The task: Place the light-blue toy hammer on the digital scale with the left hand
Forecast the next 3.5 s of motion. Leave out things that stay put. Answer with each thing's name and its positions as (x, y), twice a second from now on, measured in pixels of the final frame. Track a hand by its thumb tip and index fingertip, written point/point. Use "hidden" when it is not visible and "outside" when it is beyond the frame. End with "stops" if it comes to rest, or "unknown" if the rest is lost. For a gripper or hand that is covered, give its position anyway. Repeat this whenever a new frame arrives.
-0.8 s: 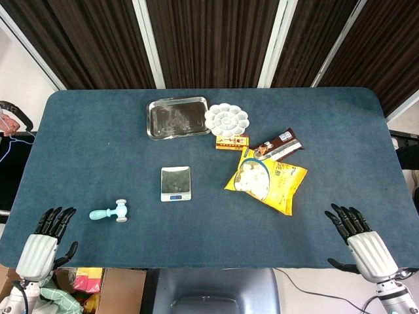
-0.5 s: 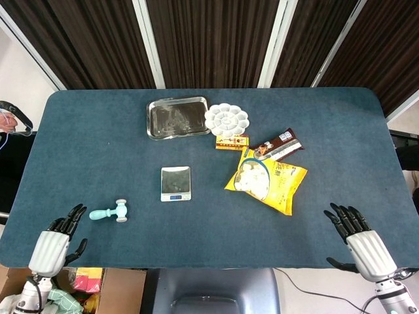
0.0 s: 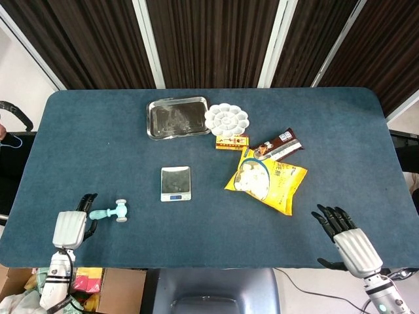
light-blue toy hammer: (110, 212) (110, 212) (113, 206) (123, 194) (162, 180) (169, 180) stops
left robot hand: (96, 220)/(96, 194) (98, 220)/(99, 202) (101, 214)/(101, 201) (112, 202)/(111, 191) (151, 187)/(150, 175) (159, 186)/(159, 174) (161, 184)/(162, 164) (148, 193)/(149, 165)
right robot hand: (318, 260)/(312, 213) (316, 260)/(309, 213) (317, 259)/(310, 212) (319, 258)/(313, 211) (328, 251)/(327, 202) (334, 248)/(336, 200) stops

